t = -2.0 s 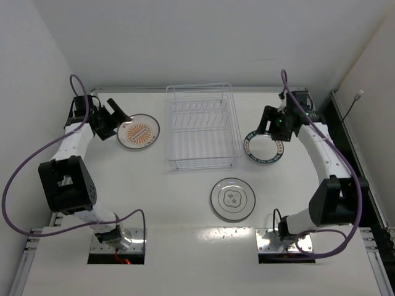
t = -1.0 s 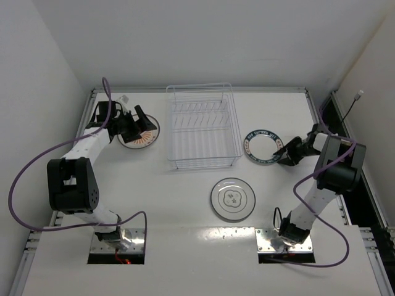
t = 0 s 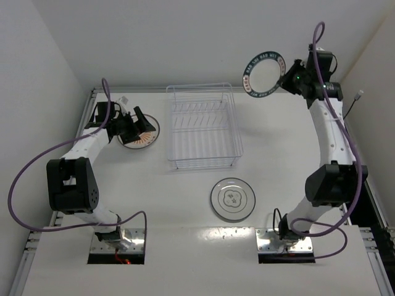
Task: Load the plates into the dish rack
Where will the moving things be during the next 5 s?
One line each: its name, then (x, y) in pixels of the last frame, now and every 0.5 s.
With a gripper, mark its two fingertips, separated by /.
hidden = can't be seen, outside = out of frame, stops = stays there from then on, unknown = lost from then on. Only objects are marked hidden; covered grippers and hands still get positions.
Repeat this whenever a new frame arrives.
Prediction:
green-rimmed plate: (264, 75) (235, 96) (230, 99) (225, 103) (225, 107) stops
white plate with thin dark rim: (233, 199) (233, 199) (233, 199) (233, 199) (233, 199) (232, 199) (231, 198) (235, 187) (244, 154) (253, 120) (233, 93)
right gripper: (277, 81)/(279, 84) (243, 95)/(245, 97) (232, 97)/(234, 99) (228, 105)/(233, 106) (240, 120)/(253, 120) (252, 185)/(261, 193) (245, 198)/(252, 204) (252, 188)/(254, 190) (261, 156)/(262, 158) (268, 122)/(270, 124) (241, 92)/(243, 94)

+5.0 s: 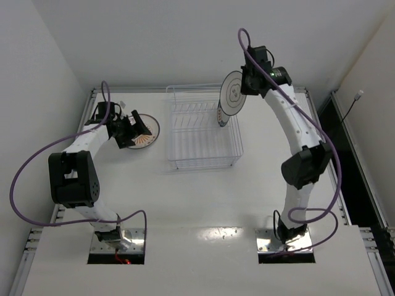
white plate with thin dark rim: (233, 93) (222, 99) (222, 98) (221, 100) (218, 108) stops
orange sunburst plate: (138, 131) (138, 131) (138, 131) (138, 131) (138, 131) (138, 131) (138, 131) (139, 131) (143, 123) (156, 98) (211, 118)
left gripper: (152, 134)/(136, 145) (151, 134)/(135, 144) (151, 136)/(135, 146) (151, 136)/(135, 147) (151, 137)/(135, 147) (148, 137)/(132, 148) (129, 137)/(117, 153) (133, 130)/(125, 146) (131, 134)/(129, 136) (139, 109)/(137, 112) (186, 123)/(184, 126)
right gripper: (241, 92)/(243, 94) (218, 97)/(221, 98) (215, 98)/(219, 99) (214, 100)/(217, 101) (212, 106)/(216, 107) (210, 106)/(221, 106) (232, 112)/(243, 114) (244, 128)/(256, 130) (249, 127)/(261, 130) (232, 115)/(240, 124) (222, 119)/(226, 123)

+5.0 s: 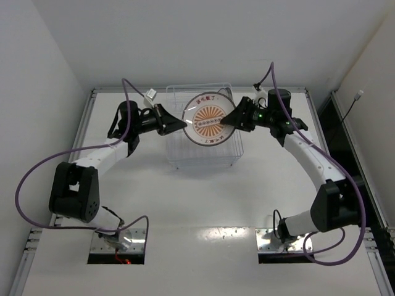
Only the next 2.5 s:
orange sunburst plate: (209, 119) (232, 98) (224, 97) (215, 102) (211, 106) (212, 106)
left gripper: (187, 124)/(186, 126) (173, 110)/(162, 120) (159, 124)/(144, 134) (158, 127)/(143, 137) (159, 128)/(143, 138) (161, 122)/(148, 133)
right gripper: (220, 121)/(225, 125) (240, 100)/(243, 102) (228, 98)/(230, 100) (213, 104)/(216, 106) (204, 112)/(216, 111) (226, 108)/(242, 108)

